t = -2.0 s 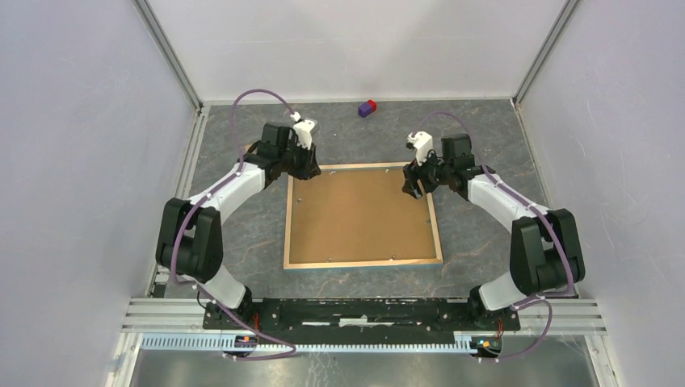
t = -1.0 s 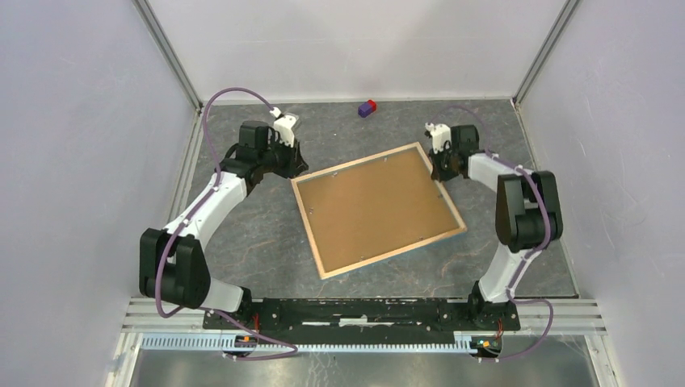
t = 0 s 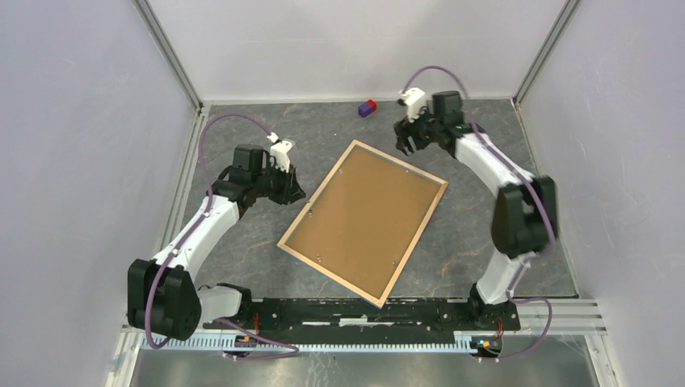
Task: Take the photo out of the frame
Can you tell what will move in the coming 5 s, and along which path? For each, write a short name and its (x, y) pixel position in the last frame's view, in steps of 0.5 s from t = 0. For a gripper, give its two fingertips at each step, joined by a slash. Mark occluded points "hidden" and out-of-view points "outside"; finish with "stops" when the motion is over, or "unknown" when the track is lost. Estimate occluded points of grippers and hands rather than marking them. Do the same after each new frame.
wooden picture frame: (365, 218) (364, 217) (355, 208) (351, 201) (351, 201) (351, 201) (344, 199) stops
robot's left gripper: (301, 193)/(305, 194) (296, 195)/(300, 196) (294, 196)/(298, 196) (290, 198)/(294, 199) (280, 193)/(284, 193) (283, 194)/(287, 195) (290, 200)/(293, 202) (290, 215)/(294, 218) (288, 217)/(291, 220) (290, 211)/(293, 214) (292, 213)/(295, 216)
robot's right gripper: (397, 145)/(413, 132) (413, 214)/(434, 208) (401, 204)/(421, 203) (386, 187)/(401, 175) (351, 262)/(352, 239) (356, 271)/(355, 253) (373, 261)/(373, 261) stops

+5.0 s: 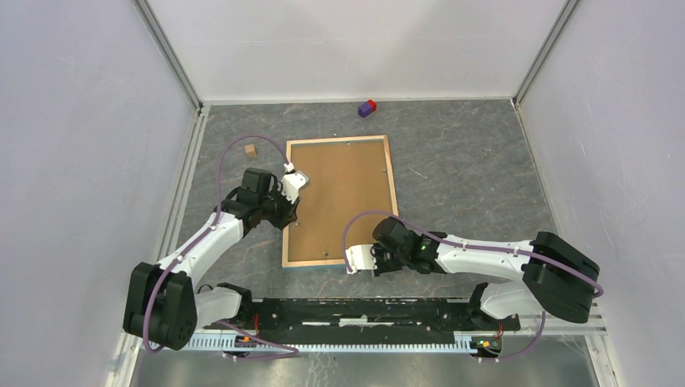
wooden picture frame: (340, 199) (340, 199) (340, 199) (340, 199) (340, 199) (340, 199) (340, 199) (340, 199) (340, 199) (347, 198) (365, 196)
robot's left gripper: (293, 214)/(296, 217) (291, 210)/(294, 212) (289, 178)/(293, 181) (290, 174)/(294, 176) (291, 170)/(295, 172) (290, 163)/(294, 164) (292, 162)/(296, 164) (296, 163)/(300, 165) (297, 166)/(301, 167) (297, 162)/(301, 164) (292, 162)/(296, 163)
robot's right gripper: (377, 260)/(377, 260) (377, 260)/(377, 260) (377, 261)/(377, 261) (377, 261)/(377, 261) (377, 261)/(377, 261) (377, 261)/(377, 261) (377, 261)/(377, 261) (377, 261)/(377, 261) (377, 261)/(377, 261) (387, 255)/(387, 255) (438, 240)/(436, 228)

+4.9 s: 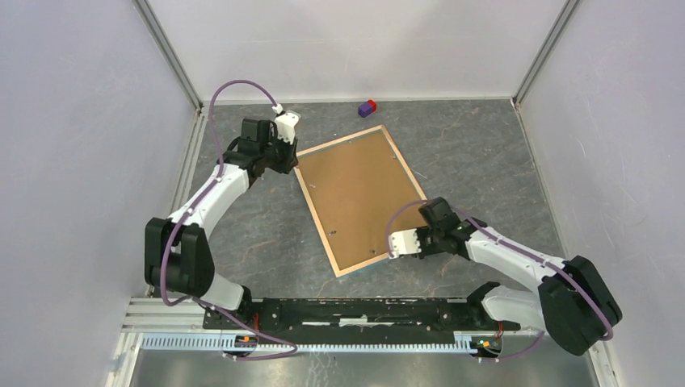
robot's left gripper: (293, 160)/(297, 162) (281, 160)/(285, 162) (262, 156)/(266, 157) (258, 156)/(263, 156) (258, 155)/(262, 155) (257, 155)/(262, 155) (268, 165)/(272, 166) (295, 185)/(298, 187) (302, 183)/(306, 186) (303, 183)/(307, 186) (306, 177)/(310, 180)
robot's right gripper: (428, 244)/(426, 235) (409, 199)/(413, 179) (339, 202)/(347, 188) (310, 214)/(318, 201) (314, 217)/(318, 211) (333, 229)/(333, 229) (363, 253)/(363, 253) (368, 254)/(368, 254) stops

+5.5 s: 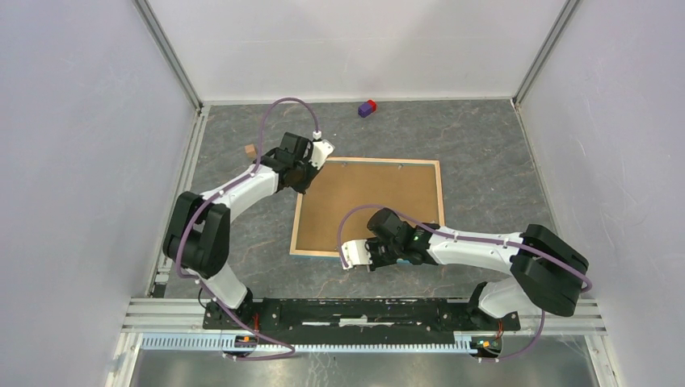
wooden picture frame: (370, 207) (370, 207) (370, 207) (370, 207) (370, 207) (370, 207) (370, 207) (370, 207) (370, 207) (376, 203) (384, 210)
robot's left gripper: (304, 182)/(308, 185) (305, 186)/(308, 190) (307, 187)/(310, 190) (311, 186)/(315, 189) (316, 184)/(319, 187) (318, 184)/(321, 186) (313, 174)/(317, 177) (306, 175)/(309, 177) stops
robot's right gripper: (370, 258)/(370, 258) (370, 258)/(370, 258) (370, 258)/(370, 258) (370, 258)/(370, 258) (370, 258)/(370, 258) (372, 263)/(369, 255) (394, 234)/(401, 209) (436, 205)/(458, 197) (435, 209)/(446, 206) (447, 187)/(447, 187) (435, 172)/(435, 172)

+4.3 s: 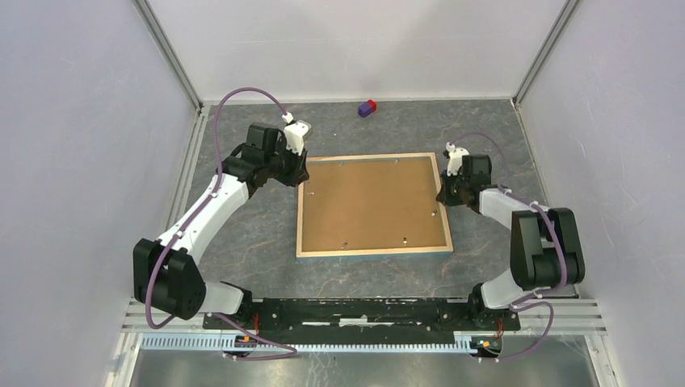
wooden picture frame: (372, 203) (383, 202) (387, 227) (375, 224) (365, 219) (365, 219) (365, 219) (364, 218) (360, 215) (353, 201) (353, 201)
robot's left gripper: (304, 174)/(308, 176) (304, 175)/(308, 177) (304, 174)/(308, 177) (300, 177)/(304, 179) (294, 185)/(298, 187) (289, 187)/(293, 189) (296, 201)/(299, 204) (297, 201)/(300, 204) (298, 201)/(301, 203) (296, 203)/(300, 206) (299, 217)/(302, 220)
robot's right gripper: (442, 198)/(442, 198) (444, 174)/(444, 174) (415, 169)/(415, 169) (383, 162)/(383, 162) (359, 155)/(359, 144) (368, 160)/(375, 128) (386, 271)/(379, 244) (376, 290)/(370, 272) (365, 283)/(363, 273) (358, 264)/(357, 260) (357, 265)/(357, 261)

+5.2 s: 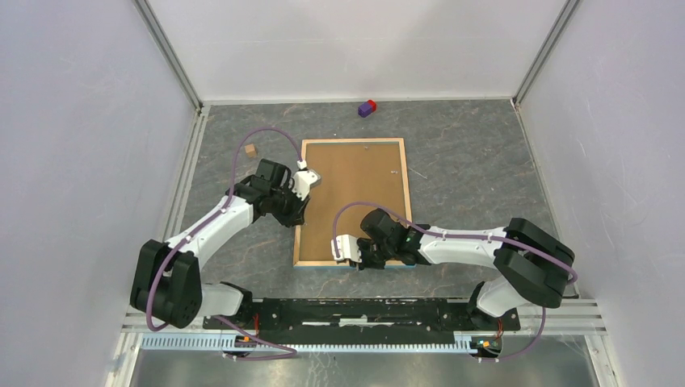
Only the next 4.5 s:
robot's left gripper: (300, 218)/(303, 221) (299, 213)/(302, 217) (301, 213)/(304, 216) (307, 210)/(310, 215) (301, 198)/(305, 202) (299, 204)/(304, 205) (300, 208)/(304, 209) (302, 209)/(306, 210) (312, 215)/(316, 217) (309, 189)/(313, 192)

